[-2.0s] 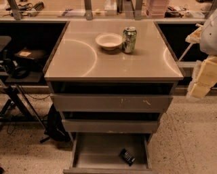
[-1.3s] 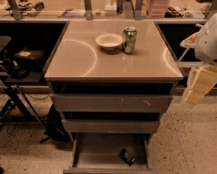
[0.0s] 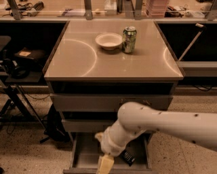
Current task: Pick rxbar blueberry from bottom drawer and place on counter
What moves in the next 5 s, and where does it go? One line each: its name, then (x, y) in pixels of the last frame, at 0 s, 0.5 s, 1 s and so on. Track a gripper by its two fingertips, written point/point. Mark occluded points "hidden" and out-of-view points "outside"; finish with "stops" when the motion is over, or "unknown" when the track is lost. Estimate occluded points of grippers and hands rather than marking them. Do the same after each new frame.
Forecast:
robot gripper: (101, 173)/(96, 136) (102, 173)/(95, 145) (108, 173)/(104, 138) (121, 164)/(127, 119) (128, 158)/(139, 110) (129, 147)/(142, 108) (133, 139)/(149, 108) (133, 140)/(150, 109) (132, 142)/(149, 111) (131, 145)/(147, 116) (131, 149)/(146, 123)

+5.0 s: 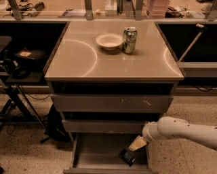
dark blue rxbar blueberry: (127, 157) (127, 157) (127, 157) (127, 157) (127, 157) (127, 157) (127, 157) (128, 161) (128, 164) stops
gray drawer: (111, 153) (111, 153) (111, 153) (111, 153) (111, 153) (111, 153) (111, 153) (111, 156) (111, 159) stops
robot gripper: (131, 149)/(146, 123) (131, 151)/(145, 128) (131, 152)/(143, 131) (127, 154)/(139, 136) (123, 157)/(135, 141) (123, 161)/(135, 144) (122, 169)/(133, 151) (121, 171)/(132, 154) (120, 169)/(130, 153) (118, 167)/(128, 152) (118, 167)/(128, 153)

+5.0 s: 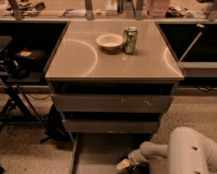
dark blue rxbar blueberry: (128, 165) (128, 165) (128, 165) (128, 165) (128, 165) (125, 169) (123, 172) (128, 163) (135, 149) (140, 136) (142, 139)
robot gripper: (118, 167)/(128, 153) (118, 170)/(128, 155) (118, 171)/(129, 157) (120, 172)/(128, 160) (122, 171)/(127, 163) (124, 169)/(126, 166) (124, 170)/(125, 167) (128, 161)/(130, 159) (136, 147)/(137, 145) (142, 134)/(143, 132) (143, 137)/(144, 135)

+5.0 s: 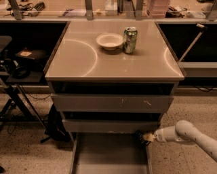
dark blue rxbar blueberry: (142, 139) (153, 141) (160, 135) (160, 126) (160, 124) (165, 106) (172, 81) (185, 55) (192, 43) (181, 54) (160, 57)
robot gripper: (143, 137)/(144, 135) (153, 139)/(154, 137) (163, 134)/(163, 132) (163, 125)/(164, 122) (162, 123)/(163, 120) (169, 105)/(170, 102) (177, 81)/(179, 77) (191, 53)/(194, 49) (197, 41)/(200, 37) (185, 51)/(188, 48) (163, 55)/(165, 52)

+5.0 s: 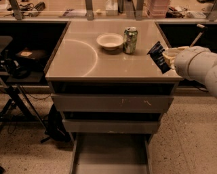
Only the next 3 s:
dark blue rxbar blueberry: (160, 57) (156, 48) (153, 38) (146, 44) (152, 56) (158, 60) (158, 60)
robot gripper: (163, 55)/(165, 52) (158, 46)/(160, 43) (153, 36)/(155, 34) (146, 41)/(148, 38) (151, 52)/(153, 50) (157, 56)/(158, 54) (157, 56)/(159, 54)

